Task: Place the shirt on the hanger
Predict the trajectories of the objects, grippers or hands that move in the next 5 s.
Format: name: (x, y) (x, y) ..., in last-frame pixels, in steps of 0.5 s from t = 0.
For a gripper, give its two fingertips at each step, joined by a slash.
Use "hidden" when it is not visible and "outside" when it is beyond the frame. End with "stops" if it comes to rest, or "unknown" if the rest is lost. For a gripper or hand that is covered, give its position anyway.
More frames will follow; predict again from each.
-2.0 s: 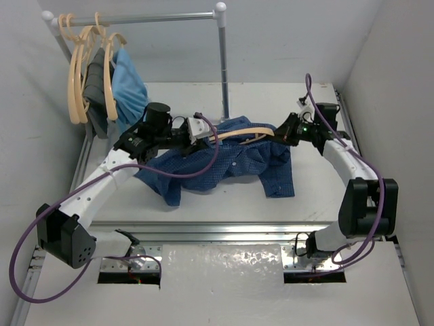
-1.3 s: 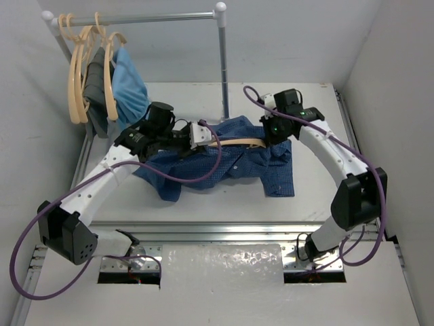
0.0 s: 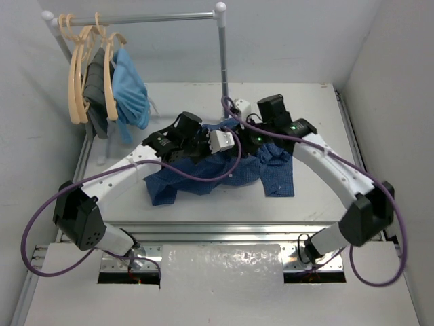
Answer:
blue checked shirt: (222, 162) (222, 162) (221, 164) (221, 164) (229, 161) (229, 158) (232, 155) (227, 154) (221, 153) (208, 150) (208, 154)
beige hanger: (237, 150) (237, 154) (233, 151) (234, 147) (250, 138) (252, 132) (252, 129) (234, 122) (216, 114) (190, 102) (185, 108)
robot's left gripper: (210, 153)/(210, 155) (218, 158)/(219, 160) (220, 156)/(220, 157) (213, 139)/(217, 150) (186, 135)/(195, 150) (177, 146)/(177, 146) (163, 138)/(163, 138) (165, 131)/(175, 138) (164, 108)/(179, 116) (178, 126)/(187, 132) (177, 139)/(193, 152)
robot's right gripper: (229, 153)/(234, 148) (239, 151)/(242, 141) (232, 158)/(235, 149) (239, 153)/(239, 151) (257, 144)/(258, 143) (258, 141)/(259, 140) (265, 138)/(266, 136) (255, 129)/(256, 127) (229, 125)/(230, 124) (193, 112)/(195, 112) (188, 114)/(190, 114)

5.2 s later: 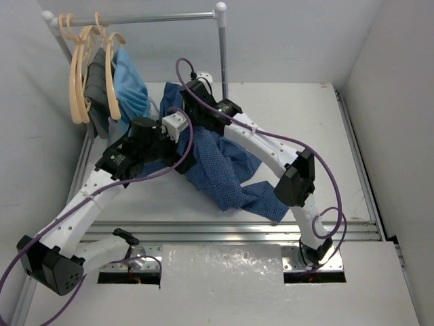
blue checked shirt: (208, 156) (207, 155) (207, 157) (206, 162) (202, 162) (195, 154) (188, 144) (181, 133) (176, 126) (179, 126) (183, 128)
beige hanger: (182, 111) (182, 110) (184, 111) (187, 118) (184, 120) (177, 100) (173, 74) (170, 56) (170, 46) (176, 48) (182, 52)
robot's left gripper: (177, 148)/(195, 161) (174, 140)/(191, 150) (180, 145)/(183, 146) (181, 148)/(184, 149) (174, 146)/(177, 146) (170, 125)/(173, 126) (164, 94)/(167, 95) (161, 80)/(164, 81) (161, 67)/(164, 68) (167, 72)/(171, 73) (175, 108)/(194, 112)
robot's right gripper: (186, 115)/(188, 115) (183, 116)/(185, 117) (179, 117)/(182, 118) (176, 118)/(201, 118) (185, 116)/(209, 115) (225, 108)/(250, 107) (235, 105)/(261, 105) (237, 104)/(262, 104) (236, 103)/(262, 103) (242, 104)/(268, 103) (243, 105)/(269, 104)

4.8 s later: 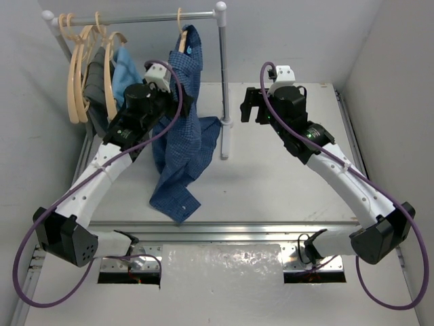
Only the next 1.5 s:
robot's left gripper: (174, 95)/(191, 98) (170, 111)/(193, 117) (131, 66)/(163, 77) (103, 108)/(133, 104)
robot's right gripper: (243, 104)/(269, 103) (247, 110)/(272, 111) (270, 133)/(290, 141) (280, 142)/(299, 153)

